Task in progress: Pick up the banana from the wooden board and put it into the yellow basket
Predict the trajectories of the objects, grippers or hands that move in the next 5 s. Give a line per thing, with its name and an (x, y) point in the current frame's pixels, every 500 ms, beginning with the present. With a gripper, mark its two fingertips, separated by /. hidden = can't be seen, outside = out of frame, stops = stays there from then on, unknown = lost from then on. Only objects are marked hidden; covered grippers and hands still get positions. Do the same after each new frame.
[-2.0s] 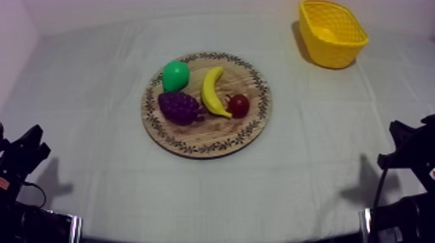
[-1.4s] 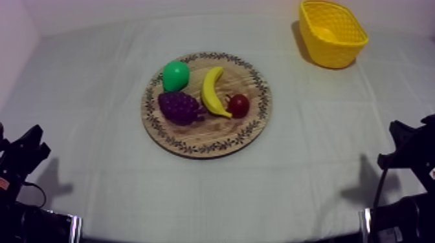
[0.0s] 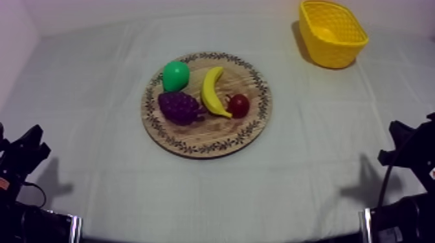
robot's right gripper: (393, 125)/(393, 125) (393, 122)/(394, 122) (417, 74)/(417, 73) (428, 2)/(428, 2) outside outside outside outside (234, 3)/(235, 3) (231, 7)/(234, 7) (209, 22)/(250, 12)

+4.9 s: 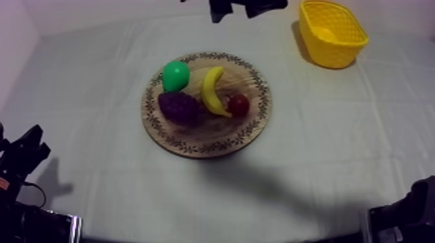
yellow banana: (212, 93) (212, 93) (212, 93) (212, 93) (212, 93) (215, 93) (222, 85) (240, 55) (286, 17) (338, 2) (357, 1)
small round red fruit: (239, 106) (239, 106) (239, 106) (239, 106) (239, 106) (244, 92) (243, 72) (220, 71) (195, 85) (192, 89) (192, 89)
robot's right gripper: (212, 20)/(248, 12) (203, 31)/(247, 20) (194, 51)/(231, 40) (194, 75)/(224, 65) (194, 88)/(222, 77) (199, 92)/(219, 84) (204, 87)/(217, 82) (218, 51)/(233, 47) (262, 0)/outside outside outside

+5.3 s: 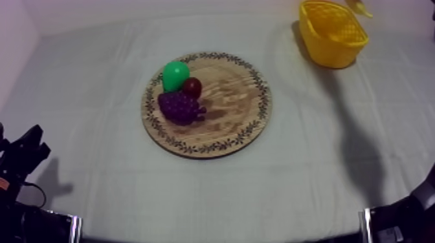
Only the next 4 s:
yellow banana: (354, 2) (336, 17) (329, 31) (327, 37) stops
robot's right gripper: outside (326, 8)/(338, 8) (317, 8)/(339, 9) outside (382, 10)/(383, 10) (395, 64)/(395, 64) (389, 118)/(389, 118) (391, 121)/(392, 121) (391, 121)/(392, 121)

